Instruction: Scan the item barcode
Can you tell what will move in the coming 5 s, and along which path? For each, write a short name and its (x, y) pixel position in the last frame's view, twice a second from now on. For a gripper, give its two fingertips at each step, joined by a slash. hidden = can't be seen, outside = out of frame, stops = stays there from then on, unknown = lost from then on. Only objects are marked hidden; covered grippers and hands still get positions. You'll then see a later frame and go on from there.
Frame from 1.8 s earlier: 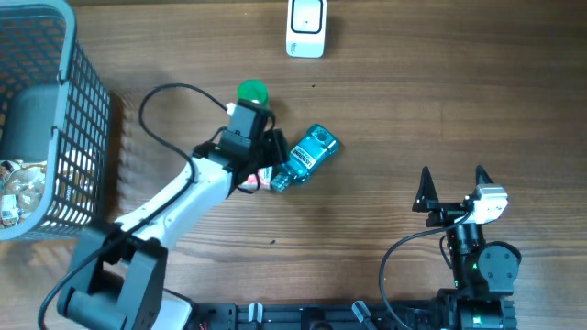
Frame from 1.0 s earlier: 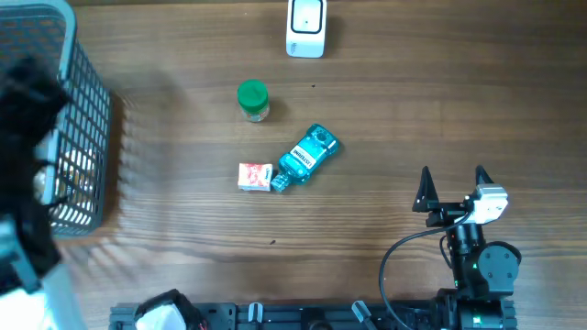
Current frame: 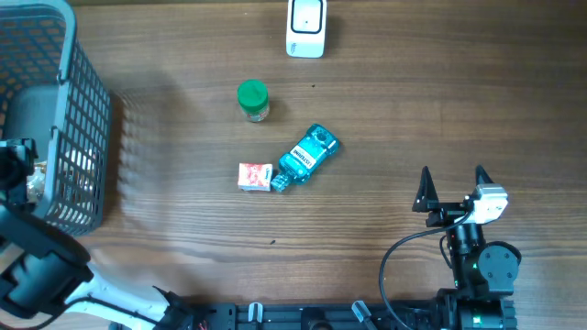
cream and brown snack pouch: (29, 189) hidden hidden hidden hidden (115, 64) (155, 97) (205, 138) (215, 147) stops
robot's left gripper: (35, 206)/(36, 161) (51, 211)/(55, 170) (54, 211)/(57, 185) (55, 204)/(56, 201) outside (53, 64)/(53, 61) (175, 99)/(175, 99) (217, 147)/(225, 141) (49, 94)/(81, 39) outside (55, 174)/(83, 145)

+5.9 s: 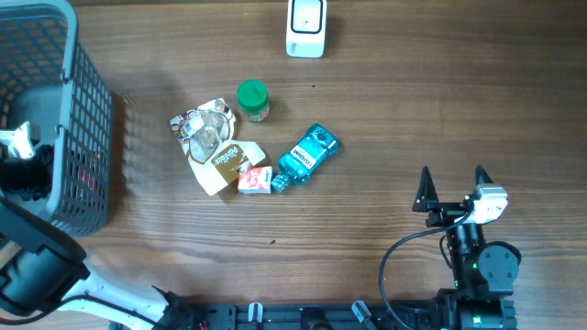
red and black packet: (84, 172) (85, 172) (87, 171) (89, 170) (91, 170) (95, 170) (71, 159) (33, 124) (124, 89) (256, 92) (309, 109)
robot's left gripper: (65, 177)/(87, 161) (80, 183)/(95, 172) (88, 172)/(88, 172) (93, 168)/(93, 168) (93, 172)/(97, 168) (100, 168)/(100, 168) (93, 156)/(93, 156) (29, 111)/(29, 111) (105, 56)/(105, 56) (305, 75)/(305, 75) (313, 96)/(313, 96)

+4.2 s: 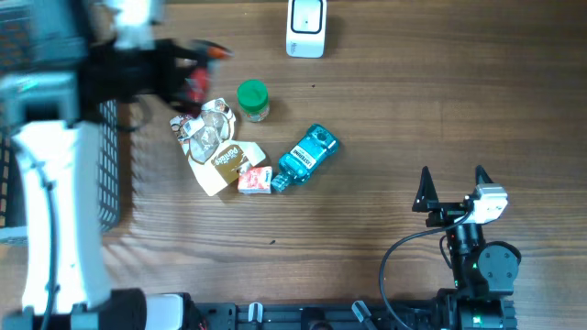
red and black packet: (196, 79) (296, 101) (303, 113) (302, 121) stops
robot's left gripper: (208, 60)/(208, 60) (328, 87)/(328, 87) (308, 97)/(308, 97) (301, 110)/(331, 120) outside outside outside/(74, 122) outside/(35, 255) outside outside/(40, 243) outside/(49, 195)
robot's right gripper: (426, 167)/(476, 166) (426, 167)/(476, 166) (426, 167)/(476, 166) (426, 167)/(476, 166) (426, 167)/(476, 166) (426, 167)/(476, 166) (426, 167)/(476, 166) (426, 167)/(476, 166) (429, 164)/(480, 163) (419, 167)/(474, 155) (416, 168)/(470, 155)

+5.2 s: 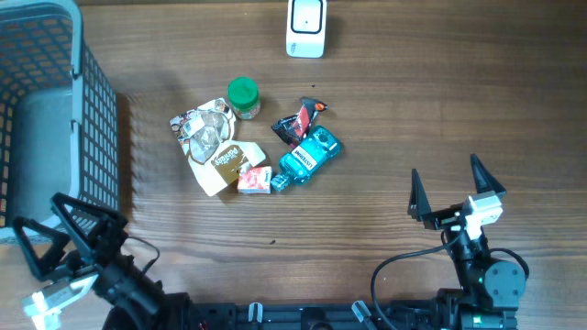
grey plastic basket: (57, 121) (51, 117) (47, 115) stops
robot's left gripper: (12, 218)/(52, 195) (42, 210)/(77, 181) (80, 213)/(116, 177) (85, 215)/(121, 179) stops
robot's right gripper: (416, 168)/(470, 155) (425, 168)/(485, 151) (417, 176)/(476, 153) (400, 196)/(444, 158) (400, 130)/(440, 113) (306, 130)/(350, 100) (272, 87)/(314, 97) (282, 85)/(313, 102) (293, 99)/(320, 112) (301, 109)/(320, 118) (307, 113)/(311, 114)

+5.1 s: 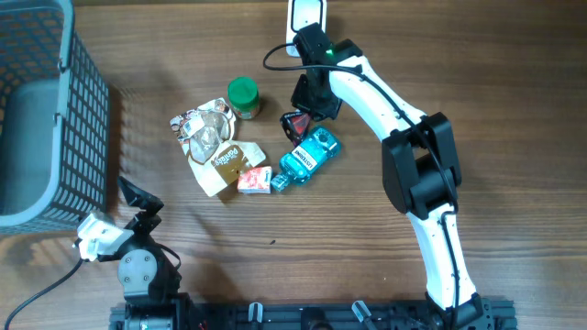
red and black packet: (301, 121) (302, 98) (302, 75) (299, 61) (301, 53) (305, 18) hidden hidden hidden hidden (537, 87)
robot's right gripper: (307, 111)/(308, 112) (283, 110)/(284, 110) (292, 66)/(292, 68) (289, 51)/(289, 52) (306, 44)/(307, 45) (315, 7)/(317, 8) outside outside outside outside (548, 41)/(549, 41)

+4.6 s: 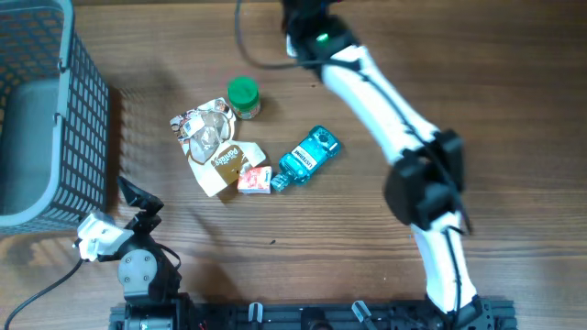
red and black packet: hidden (537, 87) (546, 147) stops
blue mouthwash bottle: (307, 158) (307, 158) (307, 158) (307, 158) (307, 158) (307, 158) (307, 158) (307, 158) (303, 160) (294, 151) (283, 136)
robot's right gripper: outside (575, 67)/(577, 68) (560, 143)/(564, 149) (548, 55)/(582, 97) (312, 131)/(352, 154) (271, 163)/(316, 167) (269, 158)/(301, 186) (281, 157)/(307, 182) (279, 163)/(303, 180) (270, 142)/(292, 167) (262, 126)/(280, 155)

